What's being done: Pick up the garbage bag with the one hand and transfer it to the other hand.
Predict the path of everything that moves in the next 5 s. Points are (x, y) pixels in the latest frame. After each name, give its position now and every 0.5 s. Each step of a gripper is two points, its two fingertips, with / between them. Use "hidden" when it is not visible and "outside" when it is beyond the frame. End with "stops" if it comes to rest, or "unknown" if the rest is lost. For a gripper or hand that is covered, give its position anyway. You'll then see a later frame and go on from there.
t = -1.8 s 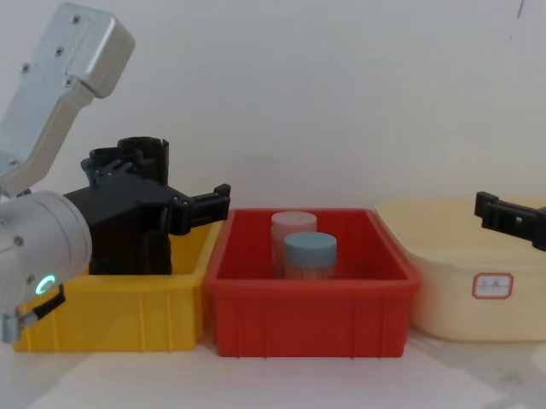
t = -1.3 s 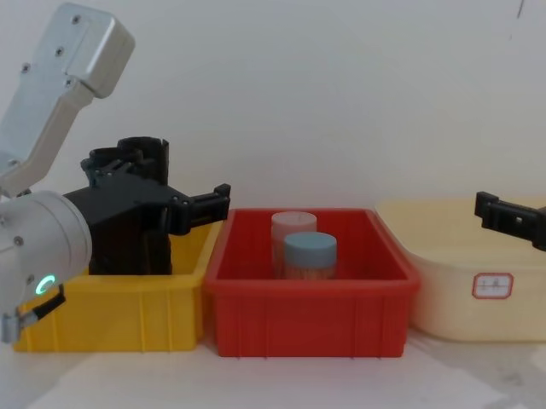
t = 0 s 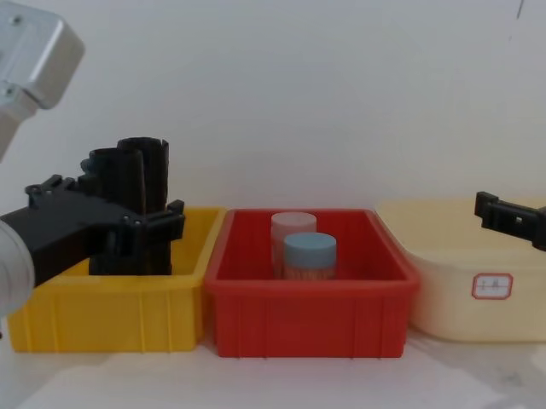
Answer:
black garbage bag roll: (118, 237) (118, 237) (118, 237) (118, 237) (118, 237) (118, 237) (128, 229) (180, 174) (232, 118) (291, 73) (370, 73)
robot's left gripper: (102, 179)/(182, 209) (74, 173)/(157, 198) (57, 178)/(139, 193) (61, 179)/(140, 190) (76, 182)/(149, 193) (101, 185)/(161, 195) (134, 177)/(167, 184) (167, 120)/(194, 127) (225, 47)/(251, 55) (309, 19)/(333, 25) (390, 19)/(414, 23)

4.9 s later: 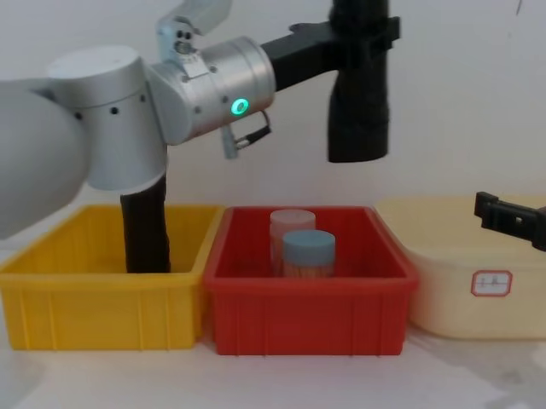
black garbage bag roll: (359, 71) (414, 80) (460, 86) (474, 90) (478, 94) (479, 95) (479, 95) (479, 94) (479, 94) (478, 93) (483, 93)
robot's left gripper: (380, 18)/(404, 23) (431, 28)/(456, 29) (477, 31)/(504, 30) (490, 34)/(518, 33) (493, 37)/(521, 35) (495, 37)/(523, 36) (495, 38)/(523, 36) (495, 38)/(523, 36) (495, 38)/(523, 36) (495, 38)/(523, 36) (483, 38)/(540, 34)
robot's right gripper: (477, 201)/outside (477, 201)/outside (477, 201)/outside (476, 194)/outside (467, 181)/outside (451, 177)/(528, 158) (437, 168)/(512, 149) (434, 156)/(509, 137) (438, 144)/(503, 128) (444, 140)/(484, 131) (443, 138)/(483, 130)

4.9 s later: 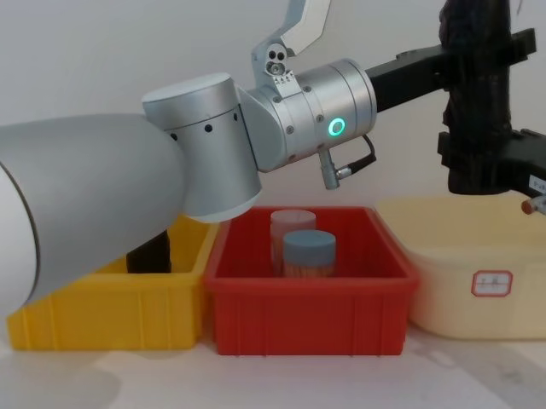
black garbage bag roll: (478, 93) (504, 95) (530, 97) (544, 98) hidden hidden (541, 250) stops
robot's left gripper: (486, 38)/(536, 35) (474, 39)/outside (474, 39)/outside (474, 39)/outside (474, 39)/outside (450, 40)/(524, 38) (381, 52)/(453, 55) (295, 70)/(367, 78) (207, 86)/(282, 98) (167, 92)/(245, 105) (154, 93)/(233, 107)
robot's right gripper: (442, 139)/(482, 131) (451, 136)/(492, 129) (489, 145)/(531, 139) outside outside outside (527, 149)/outside (472, 159)/outside (406, 171)/(475, 157) (342, 187)/(411, 168) (288, 205)/(358, 183)

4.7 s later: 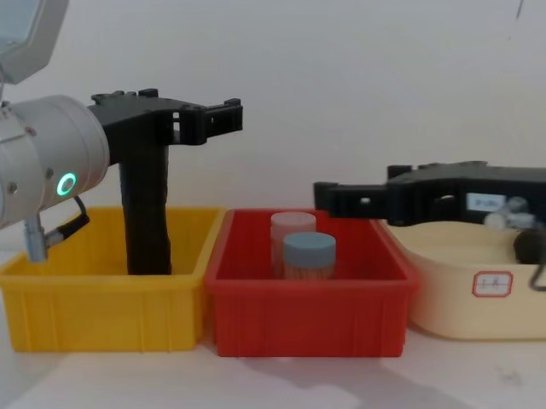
toothpick jar with blue lid: (310, 276) (310, 276) (310, 276) (310, 276) (310, 276) (310, 276) (310, 276) (306, 261) (344, 217) (392, 166) (440, 116)
robot's right gripper: (317, 196)/(387, 176) (275, 209)/(344, 185) (265, 214)/(331, 185) (266, 225)/(329, 193) (273, 245)/(332, 214) (281, 259)/(338, 228) (284, 273)/(331, 251) (285, 261)/(324, 247) (289, 183)/(330, 179) (348, 100)/(390, 101) (421, 100)/(465, 97)

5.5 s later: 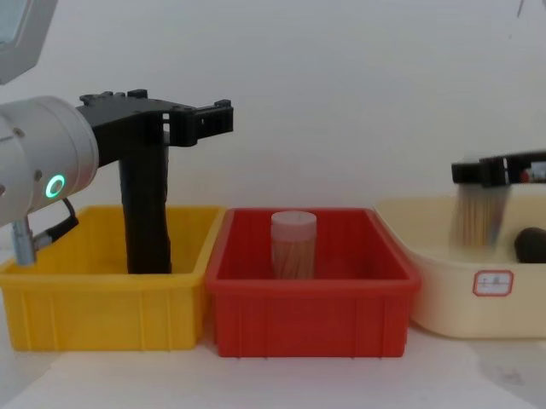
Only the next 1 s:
toothpick jar with blue lid: (480, 210) (458, 263) (458, 263)
robot's right gripper: (456, 170)/(505, 161) (462, 191)/(531, 178) (462, 161)/(531, 155)

